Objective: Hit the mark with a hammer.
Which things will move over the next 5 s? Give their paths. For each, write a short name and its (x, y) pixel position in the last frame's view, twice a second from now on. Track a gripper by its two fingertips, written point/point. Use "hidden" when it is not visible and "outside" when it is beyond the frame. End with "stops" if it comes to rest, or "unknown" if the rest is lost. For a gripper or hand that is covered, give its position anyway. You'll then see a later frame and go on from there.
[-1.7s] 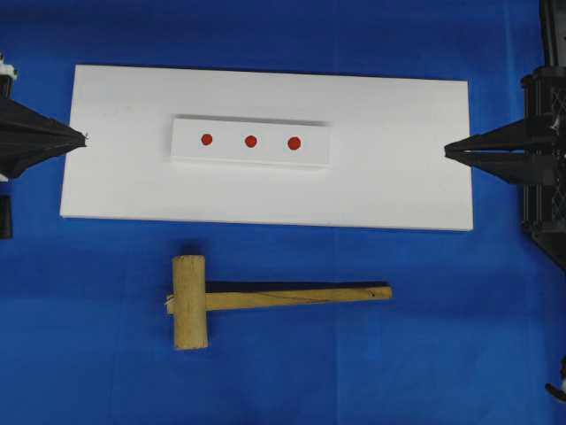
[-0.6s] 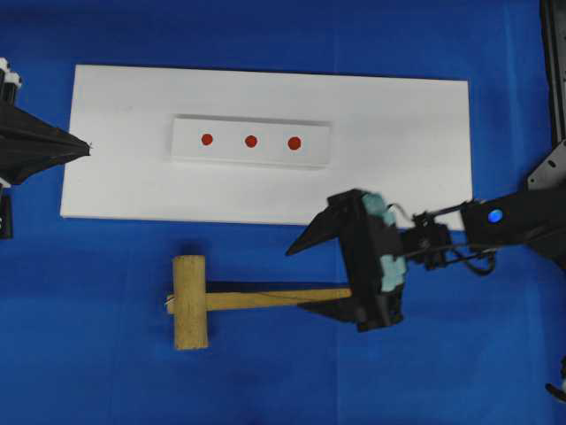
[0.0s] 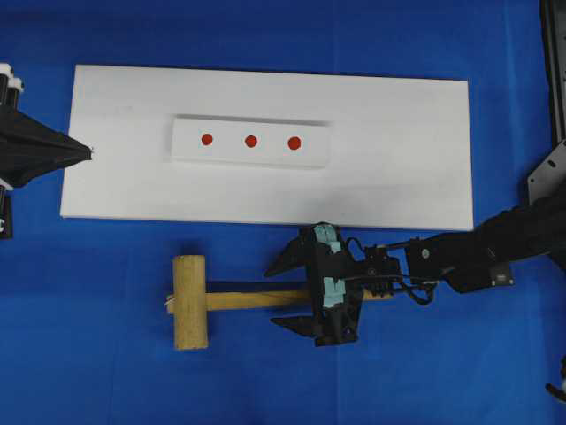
wooden mallet: (279, 301) (279, 300) (279, 297) (284, 285) (292, 240) (301, 177) (302, 130) (296, 119) (294, 124) stops
left gripper: (92, 150)/(92, 157) (92, 150)/(92, 157) (92, 150)/(92, 157) (92, 150)/(92, 157) (92, 150)/(92, 157) (92, 151)/(92, 158) (92, 151)/(92, 158) (92, 151)/(92, 158) (93, 144)/(92, 162) (113, 120)/(112, 160) (142, 100)/(143, 153)
right gripper: (264, 275)/(271, 320) (259, 281)/(260, 309) (255, 283)/(256, 302) (258, 270)/(260, 290) (267, 227)/(268, 248) (278, 169)/(278, 190) (280, 120)/(281, 141) (271, 99)/(276, 122) (265, 100)/(272, 125) stops

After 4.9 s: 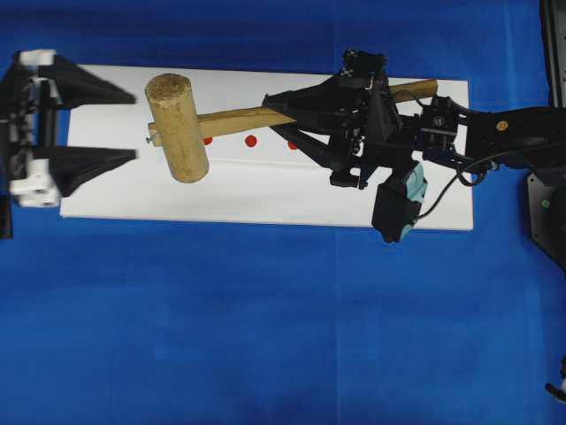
wooden mallet: (292, 125) (292, 125) (292, 125) (291, 125) (290, 125) (290, 128) (289, 134) (289, 137) (292, 137) (300, 134) (311, 135)
left gripper: (135, 99)/(136, 154) (168, 102)/(170, 148) (200, 104)/(203, 142) (213, 105)/(217, 139) (213, 105)/(218, 139) (213, 112)/(216, 148) (214, 117)/(215, 155) (214, 120)/(215, 158) (208, 118)/(209, 160) (191, 111)/(195, 165) (132, 110)/(133, 166)
right gripper: (263, 101)/(270, 126) (262, 101)/(269, 126) (262, 102)/(268, 126) (263, 97)/(268, 130) (265, 89)/(269, 138) (283, 93)/(283, 145) (291, 112)/(290, 157) (293, 128)/(291, 146) (297, 129)/(293, 147) (306, 129)/(303, 145) (315, 132)/(312, 149)

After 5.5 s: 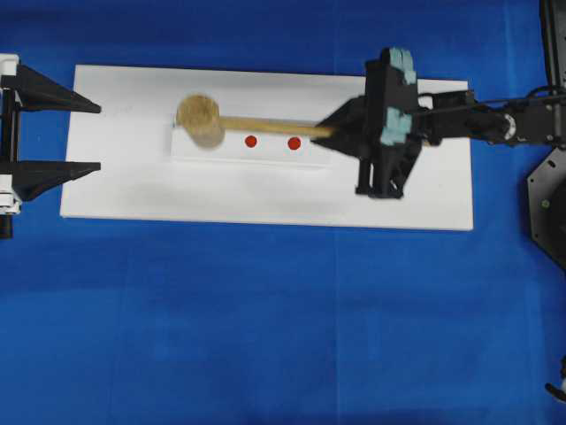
wooden mallet: (307, 125) (305, 102) (300, 121) (299, 118) (316, 113) (335, 121) (352, 129) (382, 114) (382, 141) (388, 112) (357, 139)
right gripper: (314, 126)/(311, 141) (313, 105)/(307, 121) (311, 124)/(304, 141) (309, 122)/(301, 138) (326, 117)/(317, 134) (345, 124)/(335, 141) (362, 133)/(352, 150) (393, 118)/(381, 137) (393, 143)/(384, 159) (400, 117)/(387, 135) (366, 142)/(358, 159)

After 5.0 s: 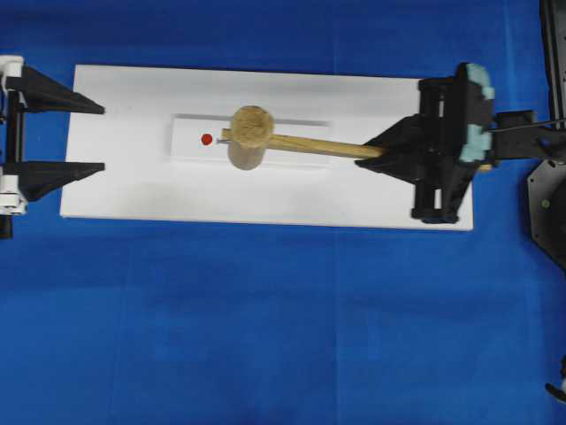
wooden mallet: (354, 143) (310, 153) (300, 154) (296, 155) (292, 156) (290, 160) (289, 165) (288, 166) (290, 167) (303, 167) (330, 168)
left gripper: (105, 111)/(105, 166) (156, 116)/(159, 171) (210, 118)/(211, 172) (213, 123)/(215, 170) (216, 128)/(218, 167) (218, 137)/(220, 163) (220, 148)/(220, 158) (220, 150)/(220, 156) (219, 150)/(219, 156) (209, 154)/(209, 160) (177, 155)/(177, 165)
right gripper: (363, 144)/(355, 162) (317, 151)/(313, 168) (308, 151)/(303, 168) (305, 145)/(302, 173) (302, 139)/(300, 178) (295, 133)/(294, 179) (285, 128)/(285, 179) (281, 137)/(283, 174) (282, 149)/(284, 170) (297, 152)/(299, 172) (321, 157)/(321, 177)

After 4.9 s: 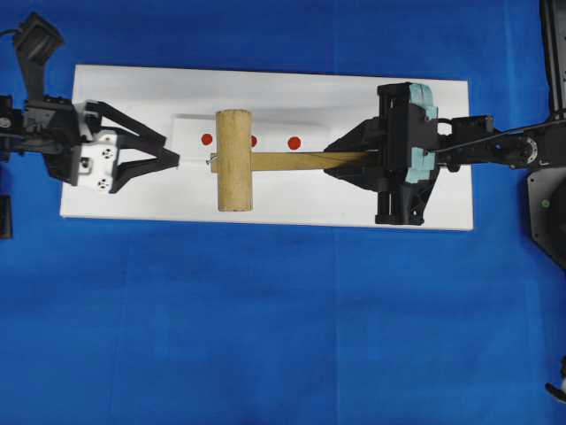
wooden mallet: (333, 160) (317, 205) (302, 249) (282, 289) (275, 301) (278, 301) stops
left gripper: (178, 157)/(178, 164) (172, 144)/(172, 168) (165, 130)/(167, 173) (161, 124)/(163, 176) (161, 127)/(161, 178) (160, 128)/(160, 180) (158, 130)/(159, 182) (157, 132)/(158, 184) (135, 133)/(134, 186) (109, 133)/(105, 189) (84, 137)/(79, 193)
right gripper: (324, 150)/(324, 170) (306, 193)/(306, 213) (289, 237)/(289, 256) (267, 277)/(267, 296) (266, 291)/(266, 310) (273, 284)/(273, 309) (277, 264)/(278, 303) (281, 245)/(283, 297) (335, 195)/(333, 249) (401, 138)/(393, 191) (435, 120)/(426, 173)

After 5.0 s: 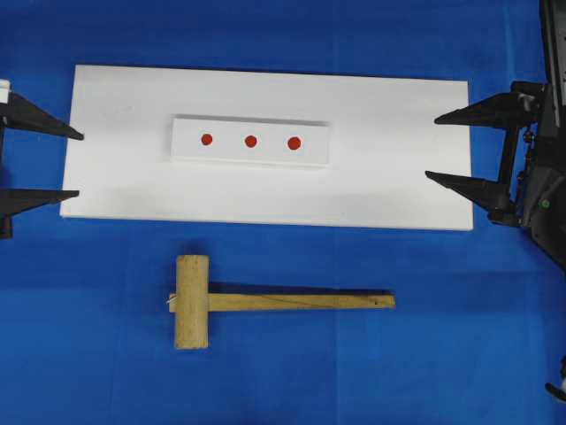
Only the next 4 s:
right gripper: (434, 121)/(425, 174) (447, 99)/(432, 148) (446, 94)/(437, 143) (439, 107)/(434, 157) (434, 116)/(432, 167) stops

